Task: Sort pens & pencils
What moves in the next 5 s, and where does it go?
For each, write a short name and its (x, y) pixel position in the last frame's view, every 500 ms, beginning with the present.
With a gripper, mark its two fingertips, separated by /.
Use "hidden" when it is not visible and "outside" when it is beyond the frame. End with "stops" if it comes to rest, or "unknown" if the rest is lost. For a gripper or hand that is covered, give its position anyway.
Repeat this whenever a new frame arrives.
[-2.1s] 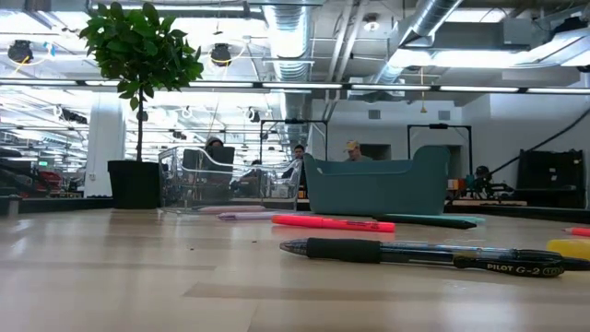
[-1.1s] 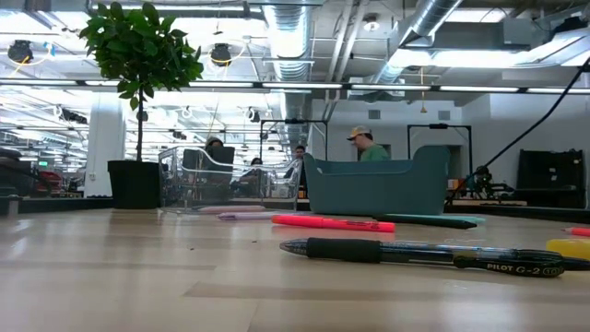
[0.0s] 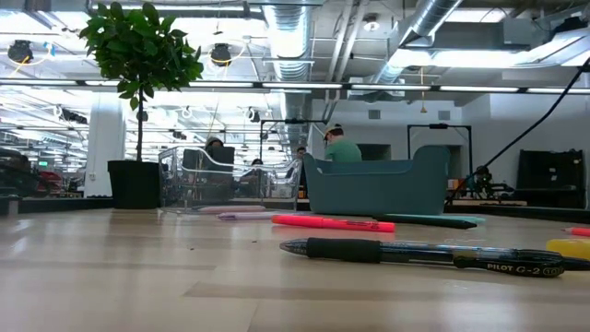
robot's left gripper: outside outside outside outside outside (247, 8)/outside (269, 3)/outside (317, 16)/outside (332, 13)/outside outside outside
robot's right gripper: outside outside outside outside (371, 138)/(372, 139) (382, 184)/(385, 183) (386, 109)/(398, 117) (497, 109)/(519, 123) outside outside outside

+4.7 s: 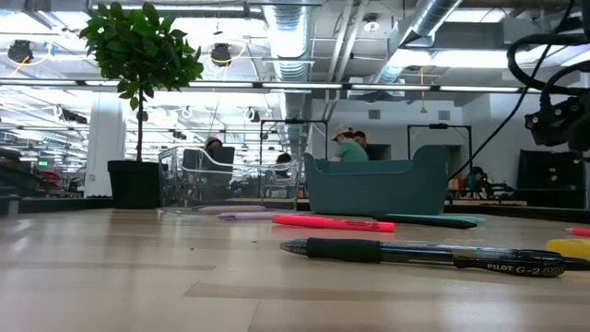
red pencil: (579, 231) (571, 226) (563, 221) (556, 218) (552, 224) (547, 231) (542, 235) (533, 231) (522, 243) stops
robot's right gripper: outside outside outside (572, 193)/(572, 193) (565, 134)/(564, 136) outside outside (584, 224)/(583, 223) (498, 134)/(498, 134) (564, 115)/(529, 132) (568, 170)/(531, 172)

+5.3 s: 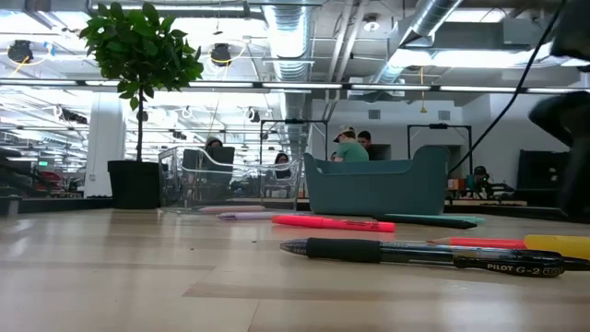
red pencil: (522, 243) (524, 243) (525, 243) (525, 243) (522, 242) (505, 237) (493, 234) (483, 233) (474, 231) (474, 231) (469, 233)
robot's right gripper: outside/(573, 208) outside/(570, 221) (561, 137)/(535, 147) outside outside (528, 135)/(508, 142) (520, 186)/(500, 188) (522, 232)/(499, 229) (506, 248)/(494, 245) (505, 236)/(504, 236) (499, 158)/(496, 162)

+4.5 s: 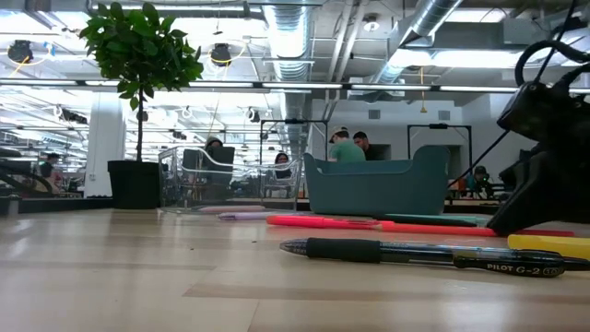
red pencil: (474, 231) (469, 233) (465, 235) (462, 235) (463, 234) (467, 218) (436, 131) (402, 120) (385, 142) hidden hidden
robot's right gripper: (505, 236)/(504, 236) (499, 158)/(496, 162) (558, 213)/(532, 219) (554, 248)/(531, 245) (532, 250)/(530, 249) (535, 232)/(533, 231) (480, 125)/(480, 126) (419, 114)/(420, 114) (404, 141)/(405, 140) (387, 131)/(393, 130) (432, 38)/(434, 51)

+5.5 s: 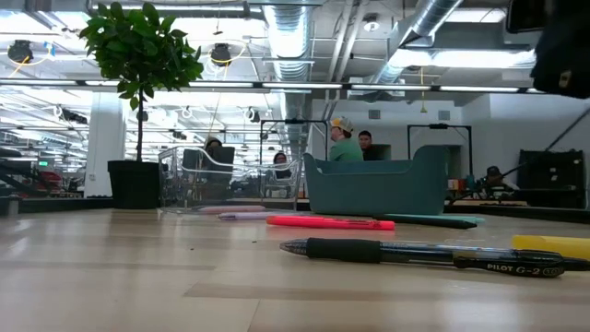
neon pink highlighter: (330, 222) (330, 222) (330, 222) (330, 222) (330, 222) (330, 222) (330, 222) (330, 222) (327, 223) (328, 198) (338, 70)
robot's left gripper: outside outside outside outside outside outside (316, 7)/outside (329, 106)/(341, 84) (326, 209)/(333, 215) (309, 248)/(310, 249) (347, 78)/(349, 77)
robot's right gripper: (544, 50)/(539, 75) outside outside outside/(581, 115) (426, 92)/(431, 92) (426, 45)/(429, 54) (545, 26)/(541, 43) outside outside outside outside

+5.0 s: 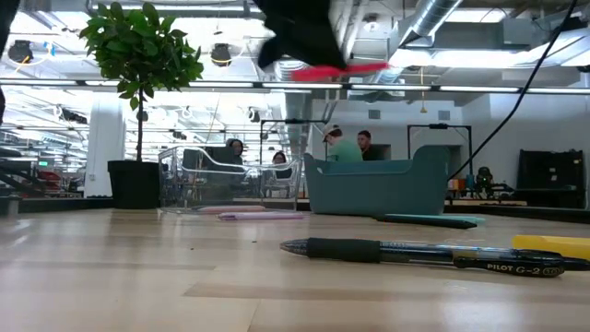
neon pink highlighter: (338, 70) (273, 107) (229, 156) (220, 199) (214, 207) stops
lavender pen: (262, 216) (262, 216) (262, 216) (262, 216) (262, 216) (262, 216) (262, 216) (266, 214) (270, 169) (273, 58) (256, 98)
robot's left gripper: (347, 78)/(349, 77) (241, 80)/(243, 80) (226, 153)/(227, 153) (228, 142)/(240, 138) (293, 45)/(304, 28) (299, 161)/(312, 159) (275, 215)/(285, 222) (279, 233)/(280, 233) (343, 162)/(345, 161) (329, 31)/(331, 30) (277, 88)/(279, 87)

